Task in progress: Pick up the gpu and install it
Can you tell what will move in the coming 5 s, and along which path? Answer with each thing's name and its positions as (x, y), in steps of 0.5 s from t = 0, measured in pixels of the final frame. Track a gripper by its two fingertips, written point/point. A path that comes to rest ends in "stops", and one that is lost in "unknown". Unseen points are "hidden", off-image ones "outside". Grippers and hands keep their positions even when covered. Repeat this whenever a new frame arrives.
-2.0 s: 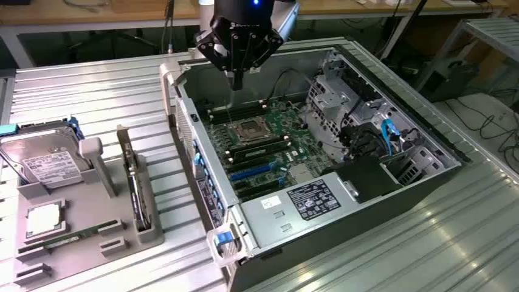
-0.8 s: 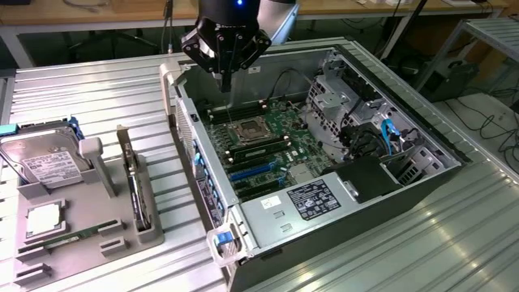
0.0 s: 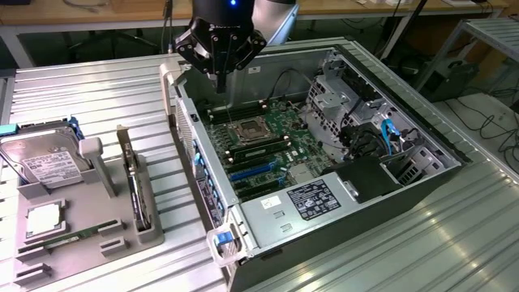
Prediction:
gripper: (221, 88)/(220, 89) (218, 89)/(217, 89) (215, 90)/(215, 90) (212, 90)/(211, 90) (209, 91)/(209, 91) (207, 94)/(206, 94) (204, 98)/(203, 98) (201, 102)/(201, 102) (199, 105)/(198, 105) (195, 111)/(194, 111) (192, 115)/(191, 115)

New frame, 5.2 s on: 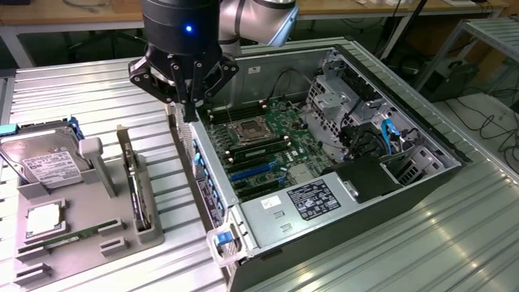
gripper: (191, 117)/(190, 117) (183, 121)/(183, 121) (176, 122)/(176, 122) (158, 122)/(158, 123) (141, 125)/(141, 125) (127, 128)/(126, 128) (114, 131)/(113, 131) (113, 131)/(112, 131) (113, 131)/(112, 131) (113, 131)/(112, 131) (122, 129)/(103, 133)

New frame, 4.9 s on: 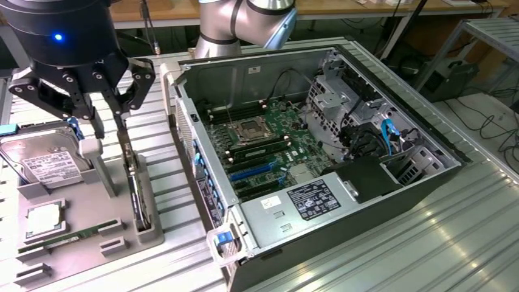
gripper: (120, 130)/(105, 132) (133, 127)/(91, 135) (135, 135)/(93, 145) (138, 148)/(99, 159) (140, 157)/(102, 167) (142, 162)/(104, 173) (143, 168)/(106, 179) (144, 171)/(108, 182) (145, 174)/(109, 185) (146, 178)/(111, 189) (147, 181)/(113, 192)

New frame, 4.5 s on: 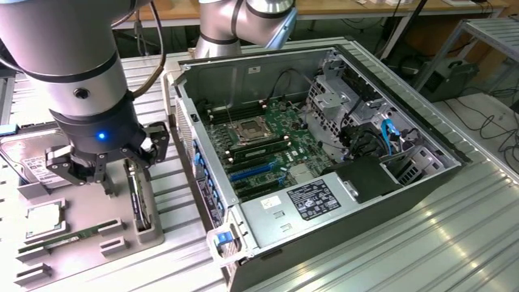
gripper: (146, 178)/(111, 189) (147, 181)/(113, 192) (149, 187)/(117, 198) (150, 190)/(118, 200) (150, 191)/(118, 202) (151, 193)/(119, 204) (151, 194)/(120, 204) (150, 190)/(120, 200) (147, 194)/(126, 202) (145, 196)/(133, 200) (145, 196)/(134, 200)

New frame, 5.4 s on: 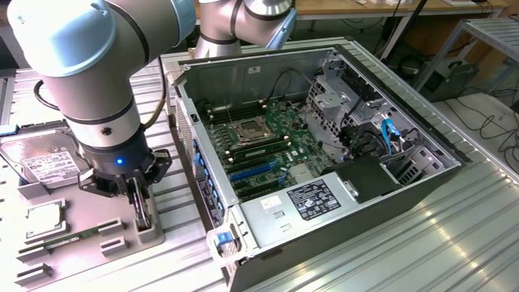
graphics card with metal bracket: (135, 188) (133, 182) (131, 175) (128, 169) (127, 166) (126, 162) (124, 159) (123, 155) (119, 145) (116, 136) (113, 127)
gripper: (145, 196)/(134, 200) (144, 194)/(133, 197) (141, 185)/(129, 189) (138, 176)/(125, 180) (136, 171)/(123, 174) (135, 167)/(122, 170) (134, 165)/(121, 169) (133, 163)/(120, 167) (131, 157)/(118, 161) (130, 154)/(117, 157) (127, 143)/(112, 146)

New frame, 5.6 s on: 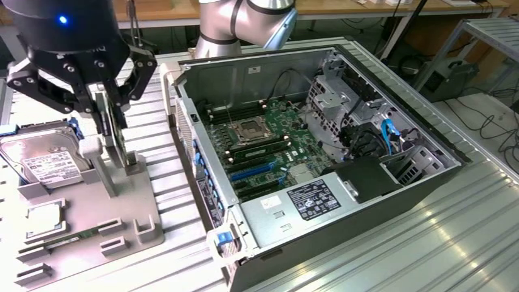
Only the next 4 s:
graphics card with metal bracket: (109, 116) (112, 113) (114, 110) (117, 107) (120, 104) (126, 102) (133, 100) (140, 98) (148, 97)
gripper: (122, 128)/(106, 131) (117, 112)/(100, 115) (117, 113)/(100, 116) (122, 112)/(105, 116) (129, 111)/(113, 114) (136, 110)/(120, 113) (144, 108)/(128, 112) (150, 107)/(134, 110) (156, 106)/(140, 109)

